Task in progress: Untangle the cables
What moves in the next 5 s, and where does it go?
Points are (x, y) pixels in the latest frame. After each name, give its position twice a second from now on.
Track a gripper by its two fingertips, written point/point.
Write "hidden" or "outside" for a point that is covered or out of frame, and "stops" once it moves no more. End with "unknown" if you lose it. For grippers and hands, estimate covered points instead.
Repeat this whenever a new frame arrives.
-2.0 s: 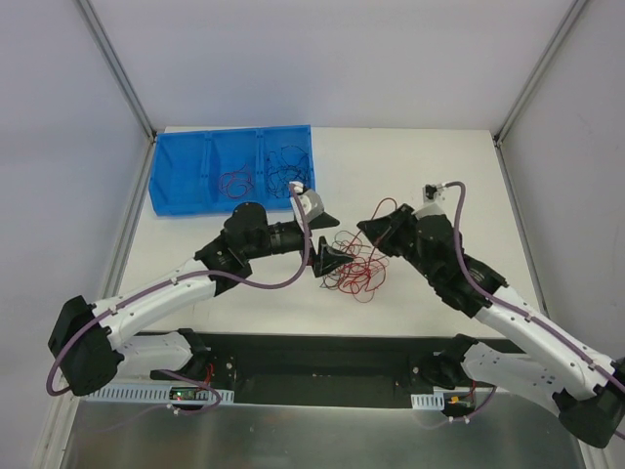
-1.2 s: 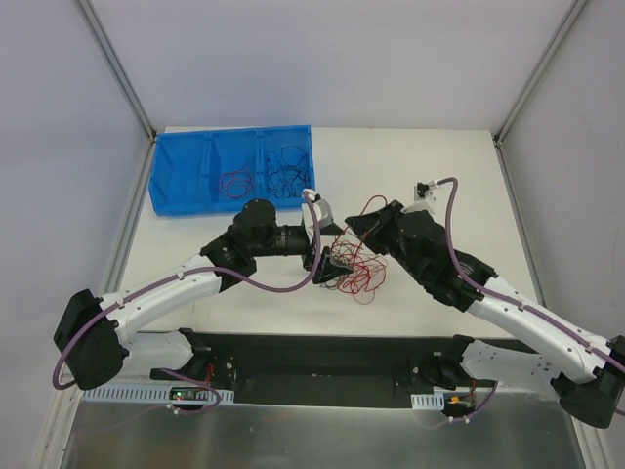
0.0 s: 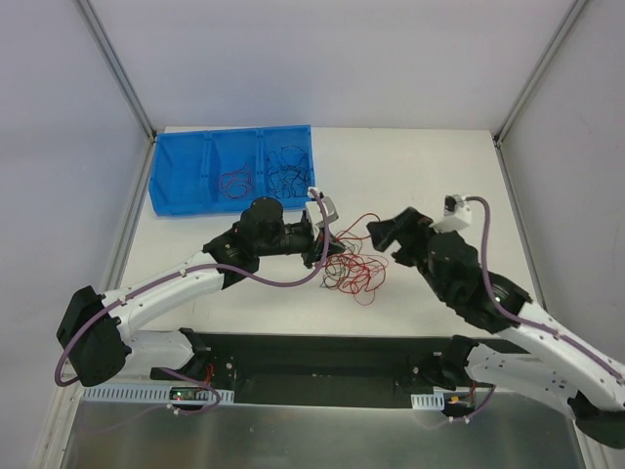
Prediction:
red cable: (353, 245) (326, 218) (294, 187) (240, 156) (227, 157) (240, 170) (237, 176) stops
robot's left gripper: (346, 247)/(346, 248) (340, 240)/(340, 241) (304, 177)/(305, 178) (228, 133)/(229, 133) (228, 129)/(229, 129) (241, 153)/(242, 153) (248, 172)/(249, 172) (243, 176)/(255, 172) (236, 171)/(254, 167) (299, 211)/(310, 215) (311, 219)/(320, 223)
robot's right gripper: (369, 224)/(395, 234) (420, 273)/(451, 282) (422, 272)/(458, 280) (423, 270)/(458, 277) (422, 269)/(457, 276) (421, 269)/(456, 275) (420, 269)/(454, 275) (419, 269)/(453, 275) (416, 271)/(450, 276) (380, 290)/(407, 289) (363, 285)/(372, 283)

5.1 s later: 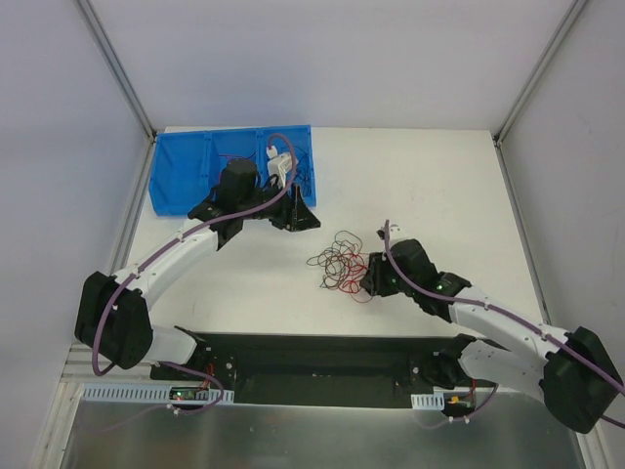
thin red cable: (364, 277) (364, 277) (363, 277) (362, 277) (360, 275) (355, 263) (349, 248) (343, 233) (385, 201) (418, 183) (391, 232)
red cable: (355, 273) (355, 273) (355, 273) (355, 273) (354, 273) (351, 272) (348, 270) (345, 269) (346, 263) (347, 260) (345, 265)
robot's left gripper: (312, 219)/(321, 222) (314, 222)/(323, 225) (316, 225)/(324, 228) (317, 226)/(326, 228) (317, 226)/(327, 230) (330, 233)/(339, 239) (340, 251)/(350, 256) (338, 260)/(349, 261) (337, 260)/(348, 261) (338, 261)/(345, 262) (334, 255)/(342, 256)
robot's right gripper: (361, 283)/(368, 281) (349, 288)/(353, 287) (347, 284)/(361, 279) (347, 273)/(360, 273) (352, 273)/(352, 273) (359, 233)/(359, 233) (344, 220)/(344, 220) (330, 181)/(330, 181) (424, 116)/(424, 116) (472, 108)/(472, 108) (391, 185)/(391, 185)

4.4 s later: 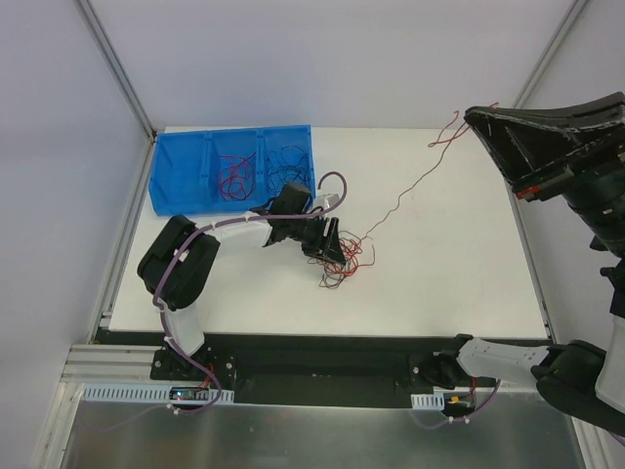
thin red cable: (423, 175) (390, 232) (398, 225) (380, 249) (366, 256) (358, 259) (352, 252) (355, 260) (355, 262) (353, 260) (358, 263)
robot's left gripper: (337, 261)/(346, 262) (336, 257)/(343, 258) (326, 225)/(339, 234) (339, 228)/(341, 253) (343, 234)/(343, 266) (346, 237)/(346, 266) (347, 249)/(347, 261) (348, 241)/(347, 268) (346, 246)/(345, 259) (345, 256)/(345, 257) (346, 254)/(346, 255)
robot's right gripper: (468, 106)/(468, 106) (392, 180)/(392, 180) (399, 207)/(399, 207) (381, 227)/(381, 227) (352, 240)/(352, 240) (339, 241)/(339, 241) (333, 243)/(333, 243) (334, 244)/(334, 244) (323, 243)/(323, 243) (331, 244)/(335, 243) (390, 264)/(418, 261)

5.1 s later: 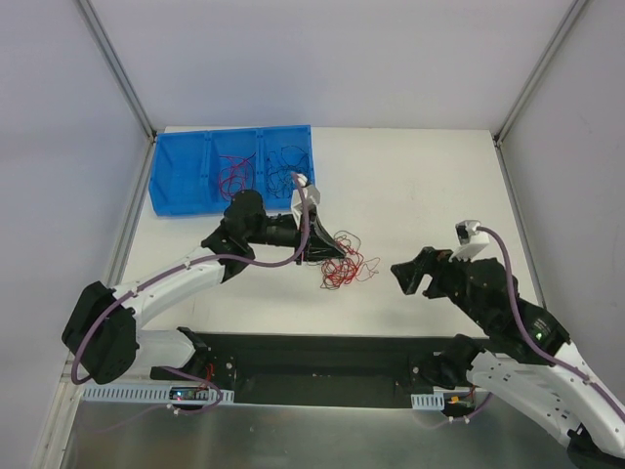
thin red cable: (358, 264) (323, 204) (243, 136) (228, 120) (228, 129) (223, 119) (232, 172) stops
robot's left gripper: (346, 252)/(346, 253) (312, 176)/(312, 177) (246, 119)/(247, 119) (230, 106)/(231, 106) (229, 108)/(230, 108) (230, 95)/(231, 96) (242, 145)/(242, 145) (236, 157)/(245, 155) (223, 163)/(245, 154) (299, 204)/(317, 207) (307, 208)/(323, 213)
robot's right gripper: (393, 266)/(422, 264) (403, 265)/(436, 261) (405, 269)/(439, 264) (407, 267)/(440, 262) (404, 267)/(437, 263) (404, 268)/(437, 263) (403, 267)/(436, 262) (402, 268)/(435, 262) (398, 271)/(430, 265) (363, 283)/(387, 280) (352, 263)/(364, 268)

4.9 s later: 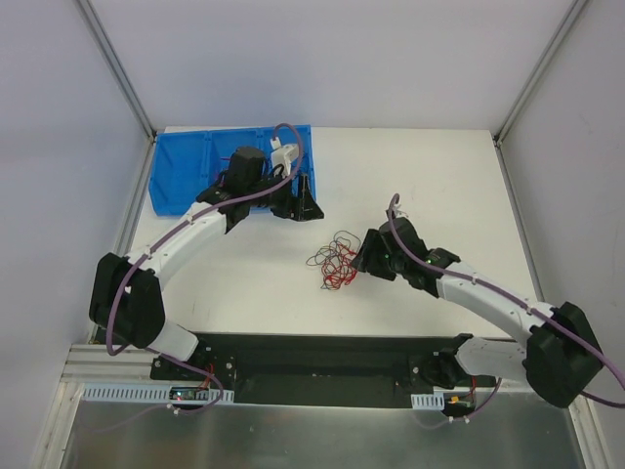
red cable: (343, 265) (350, 258) (357, 250) (362, 248) (366, 249) (369, 254) (370, 261) (366, 254) (346, 252) (344, 246) (321, 227)
robot's left gripper: (307, 209)/(324, 214) (308, 204)/(323, 210) (331, 215)/(340, 223) (353, 239)/(356, 256) (357, 252)/(357, 254) (347, 247)/(347, 247) (345, 238)/(345, 249) (356, 248)/(353, 280) (357, 259)/(356, 278) (356, 265)/(356, 266) (349, 253)/(349, 254)
robot's right gripper: (352, 264)/(367, 268) (352, 275)/(352, 275) (363, 252)/(363, 252) (377, 241)/(377, 241) (380, 239)/(380, 239) (387, 251)/(387, 251) (383, 263)/(383, 263) (374, 249)/(374, 249) (353, 245)/(353, 245) (362, 251)/(375, 257) (399, 272)/(429, 275)

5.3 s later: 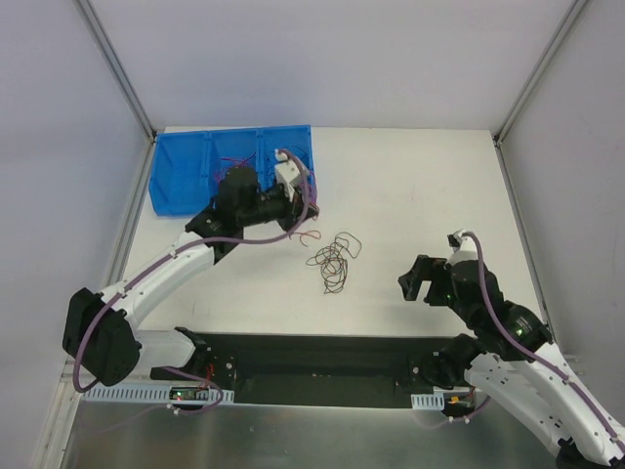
red cable: (306, 213) (255, 177) (234, 173) (234, 181) (234, 183) hidden hidden hidden hidden hidden hidden
black cable: (338, 256) (338, 256) (338, 256) (338, 256) (338, 256) (338, 256) (337, 256) (336, 256) (339, 254) (358, 226) (378, 196)
black cable: (331, 267) (331, 267) (331, 267) (331, 267) (331, 267) (331, 267) (331, 267) (331, 267) (333, 267) (338, 272) (343, 278)
robot's left gripper: (318, 210)/(318, 211) (256, 131)/(257, 131) (244, 145)/(245, 144) (226, 161)/(250, 153) (286, 186)/(308, 189) (302, 202)/(319, 210) (304, 203)/(320, 211) (306, 204)/(320, 212) (317, 207)/(329, 217) (345, 227)/(345, 246) (359, 251)/(360, 260)
robot's right gripper: (401, 279)/(434, 279) (395, 283)/(427, 281) (394, 279)/(425, 276) (391, 281)/(423, 278) (373, 277)/(400, 279) (342, 256)/(355, 260) (332, 257)/(340, 259) (331, 251)/(335, 252) (340, 246)/(340, 246) (352, 227)/(352, 227) (351, 188)/(351, 188)

